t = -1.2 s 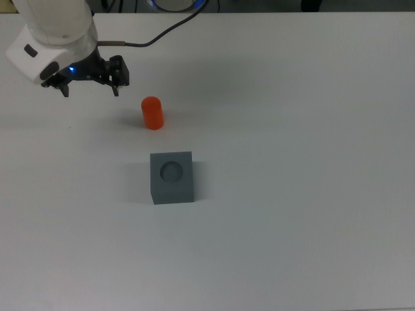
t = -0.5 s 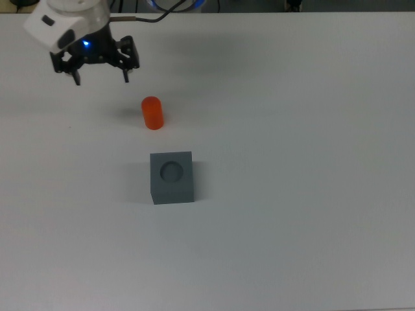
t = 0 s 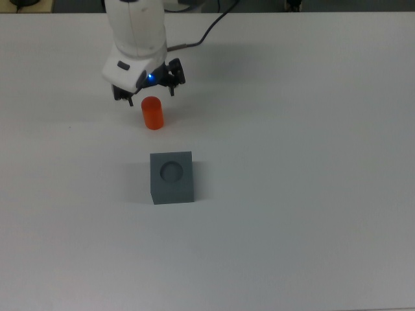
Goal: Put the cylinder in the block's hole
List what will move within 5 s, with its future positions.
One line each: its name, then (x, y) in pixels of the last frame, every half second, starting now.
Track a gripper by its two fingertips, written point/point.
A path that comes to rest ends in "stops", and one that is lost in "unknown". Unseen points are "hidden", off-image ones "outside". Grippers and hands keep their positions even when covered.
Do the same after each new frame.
orange cylinder: (152, 113) (152, 113) (150, 117) (157, 134) (164, 155) (168, 160) (171, 161) (170, 163) stops
gripper: (133, 103)/(171, 94) (134, 113)/(164, 104) (140, 115)/(159, 109) (143, 122)/(166, 117) (148, 155)/(171, 150) (158, 156)/(181, 151) (158, 157)/(180, 152) (147, 157)/(180, 150) (107, 120)/(152, 114) (80, 99)/(126, 96) (79, 98)/(124, 95)

